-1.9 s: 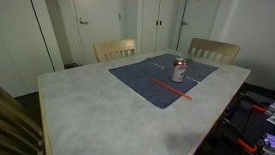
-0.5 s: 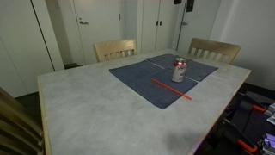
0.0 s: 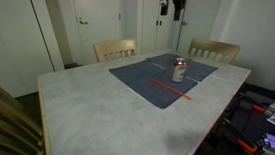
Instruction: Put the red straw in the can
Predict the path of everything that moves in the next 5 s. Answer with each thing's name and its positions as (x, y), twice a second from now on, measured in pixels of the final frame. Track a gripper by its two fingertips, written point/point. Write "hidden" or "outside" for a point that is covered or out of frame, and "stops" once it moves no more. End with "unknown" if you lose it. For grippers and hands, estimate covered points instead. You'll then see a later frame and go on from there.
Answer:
gripper: (176, 20)/(165, 15) (169, 32)/(158, 29) (167, 47)/(155, 46) (165, 58)/(154, 58) (164, 65)/(153, 67) (163, 65)/(152, 67) (158, 67)/(148, 70) (156, 73)/(146, 76) (157, 76)/(147, 78) (159, 78)/(150, 81) (158, 79)/(153, 81)

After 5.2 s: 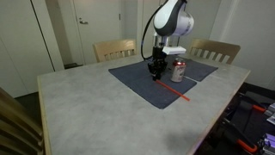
red straw: (172, 90) (173, 89) (174, 84) (174, 79) (174, 74) (171, 63) (170, 53) (176, 45) (182, 38) (182, 36) (182, 35)
gripper: (158, 79)/(155, 80) (157, 79)/(156, 80) (157, 79)/(156, 79) (157, 75)/(156, 75) (157, 66)/(156, 66) (155, 54)/(153, 54) (155, 42)/(154, 42) (162, 33)/(161, 33) (167, 22)/(166, 22) (170, 21)/(169, 21) (176, 10)/(174, 10)

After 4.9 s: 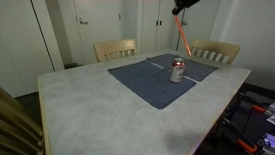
red straw: (183, 34) (181, 36) (179, 37) (178, 38) (177, 38) (177, 38) (178, 36) (180, 37) (182, 39) (181, 42) (179, 45)
gripper: (175, 13)/(173, 13) (176, 5)/(175, 5) (175, 10)/(174, 10) (175, 17)/(174, 17) (176, 18)/(174, 18) (176, 16)/(175, 16) (177, 13)/(176, 13) (180, 14)/(178, 14) (181, 17)/(180, 17) (180, 20)/(178, 20) (179, 24)/(177, 23)

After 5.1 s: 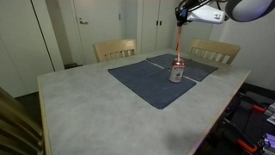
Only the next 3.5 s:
red straw: (179, 45) (179, 47) (177, 50) (176, 51) (169, 53) (165, 53) stops
gripper: (179, 24)/(177, 24) (180, 26)/(178, 26) (177, 30)/(175, 30) (178, 31)/(172, 30) (183, 30)/(169, 29) (184, 29)/(169, 28) (184, 27)/(169, 25) (182, 37)/(167, 35)

